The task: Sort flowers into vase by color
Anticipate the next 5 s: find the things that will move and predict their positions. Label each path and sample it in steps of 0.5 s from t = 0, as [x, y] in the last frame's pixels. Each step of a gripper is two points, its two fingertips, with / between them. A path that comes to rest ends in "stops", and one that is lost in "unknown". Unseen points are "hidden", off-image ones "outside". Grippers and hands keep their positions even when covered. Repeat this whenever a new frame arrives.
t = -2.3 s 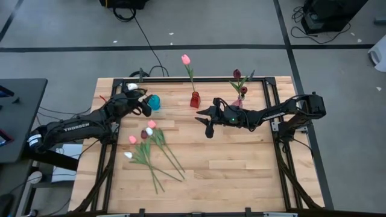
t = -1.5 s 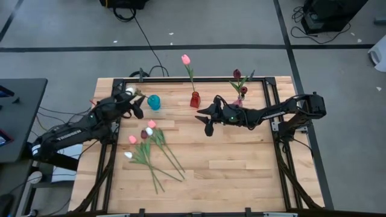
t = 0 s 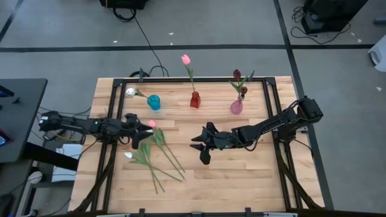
pink tulip: [163, 143] [163, 143] [163, 143] [163, 143] [164, 144] [164, 143] [164, 132] [167, 131] [170, 128] [172, 124] [166, 120]
white tulip: [162, 149] [162, 149] [162, 149] [162, 149] [160, 153] [159, 157] stops
robot's left gripper: [153, 129]/[153, 134] [155, 138]/[155, 144] [161, 140]/[162, 146] [167, 140]/[167, 147] [167, 142]/[166, 147] [171, 143]/[171, 143] [180, 135]/[180, 135] [180, 134]/[180, 134] [181, 134]/[181, 134] [183, 139]/[183, 143] [176, 132]/[176, 136]
robot's right gripper: [191, 146]/[192, 140] [190, 141]/[191, 135] [190, 137]/[192, 131] [190, 139]/[192, 133] [190, 139]/[191, 133] [191, 138]/[192, 132] [194, 144]/[195, 138] [198, 141]/[199, 136] [201, 138]/[201, 138] [202, 131]/[202, 131] [193, 129]/[193, 129]

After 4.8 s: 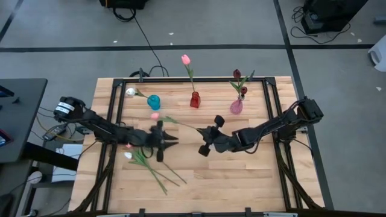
pink tulip: [173, 122] [162, 120] [161, 120] [160, 121] [166, 118] [171, 115] [176, 109] [179, 100] [182, 92] [184, 88] [187, 85]
robot's left gripper: [179, 139]/[179, 142] [174, 126]/[174, 130] [172, 123]/[173, 127] [171, 122]/[171, 127] [171, 125]/[171, 125] [175, 120]/[175, 120] [191, 113]/[191, 114] [190, 105]/[190, 105] [191, 96]/[191, 97] [189, 91]/[189, 91] [192, 91]/[192, 91]
robot's right gripper: [197, 129]/[197, 129] [191, 130]/[191, 130] [190, 135]/[190, 135] [191, 136]/[191, 136] [193, 138]/[194, 134] [194, 133]/[197, 124] [206, 127]/[210, 116] [221, 120]/[225, 109] [223, 115]/[227, 104] stops

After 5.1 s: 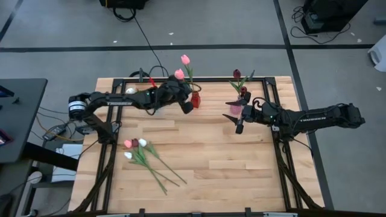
pink tulip: [187, 84] [190, 85] [192, 85] stops
white tulip: [159, 157] [159, 157] [159, 157] [159, 157] [159, 157] [159, 157] [159, 157] [159, 157] [168, 153] [175, 143] [176, 136]
red glass vase: [195, 100] [198, 99] [200, 98] stops
pink tulip: [190, 74] [193, 72] [196, 71] stops
robot's left gripper: [192, 89]/[192, 90] [198, 90]/[198, 90] [197, 89]/[200, 94] [189, 91]/[191, 96] [185, 109]/[186, 115] [174, 143]/[173, 150] [161, 155]/[160, 161] [159, 157]/[158, 159] [169, 152]/[169, 153] [176, 138]/[176, 138] [178, 134]/[178, 134]
robot's right gripper: [223, 114]/[225, 103] [220, 115]/[223, 104] [220, 114]/[222, 104] [220, 115]/[222, 104] [217, 126]/[219, 116] [207, 142]/[208, 131] [198, 147]/[199, 136] [199, 148]/[199, 136] [199, 147]/[200, 136] [200, 144]/[202, 135] [203, 143]/[204, 137]

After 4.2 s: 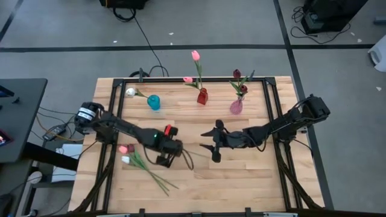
white tulip: [175, 147] [176, 140] [176, 135] [177, 128] [171, 119] [167, 119] [165, 121] [162, 124] [163, 125] [164, 128] [155, 117]
robot's left gripper: [174, 146]/[174, 146] [178, 135]/[178, 135] [178, 134]/[178, 134] [187, 141]/[187, 145] [183, 152]/[183, 155] [184, 148]/[183, 151] [187, 131]/[188, 134] [188, 129]/[188, 133] [186, 130]/[186, 134] [186, 131]/[186, 131] [177, 120]/[177, 120]
robot's right gripper: [200, 144]/[201, 135] [202, 146]/[203, 137] [204, 141]/[205, 140] [205, 136]/[205, 136] [202, 130]/[202, 130] [200, 129]/[200, 129] [202, 131]/[202, 130] [201, 136]/[201, 135] [200, 135]/[200, 135] [200, 138]/[200, 136] [203, 136]/[206, 128]

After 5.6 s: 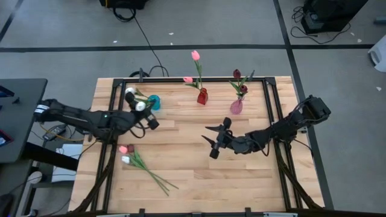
white tulip: [147, 104] [155, 96] stops
white tulip: [140, 95] [139, 92] [138, 91] [138, 90] [136, 89] stops
robot's left gripper: [156, 99]/[156, 99] [159, 95]/[159, 95] [158, 93]/[158, 93] [156, 94]/[157, 94] [154, 94]/[155, 95] [151, 94]/[154, 98] [150, 104]/[154, 108] [153, 103]/[157, 109] [166, 153]/[164, 160] [155, 169]/[153, 176] [150, 170]/[148, 176]
robot's right gripper: [202, 135]/[206, 127] [201, 137]/[204, 128] [201, 137]/[204, 129] [201, 137]/[204, 129] [201, 138]/[204, 129] [201, 138]/[204, 129] [201, 138]/[204, 129] [201, 138]/[204, 129] [192, 154]/[193, 146] [186, 153]/[187, 145] [187, 150]/[188, 141]

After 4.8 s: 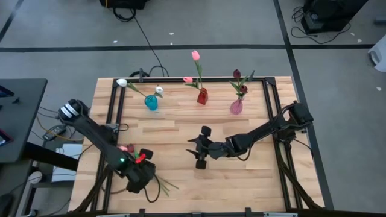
pink tulip: [141, 166] [144, 164] [146, 162] [155, 152] [165, 143] [170, 136] [170, 134] [170, 134] [170, 135] stops
dark red tulip: [145, 167] [147, 163] [148, 159] [158, 151] [167, 143] [172, 137] [172, 136] [173, 137] [174, 133] [176, 125] [177, 118]
white tulip: [146, 171] [148, 168] [150, 165] [159, 155] [168, 145] [173, 138] [173, 137] [173, 138] [173, 140] [172, 143] [171, 146]
robot's left gripper: [150, 170]/[148, 176] [149, 167]/[147, 171] [150, 161]/[150, 161] [160, 150]/[160, 150] [174, 138]/[174, 138] [173, 137]/[173, 138] [175, 136]/[175, 136] [176, 138]/[176, 139] [177, 137]/[177, 138] [177, 136]/[177, 141] [177, 141]/[178, 147]
robot's right gripper: [187, 150]/[188, 141] [187, 150]/[188, 141] [187, 150]/[188, 141] [200, 139]/[202, 132] [200, 138]/[201, 132] [196, 139]/[196, 133] [192, 144]/[192, 137] [194, 142]/[194, 136] [196, 138]/[196, 138] [197, 135]/[197, 135] [198, 127]/[198, 127]

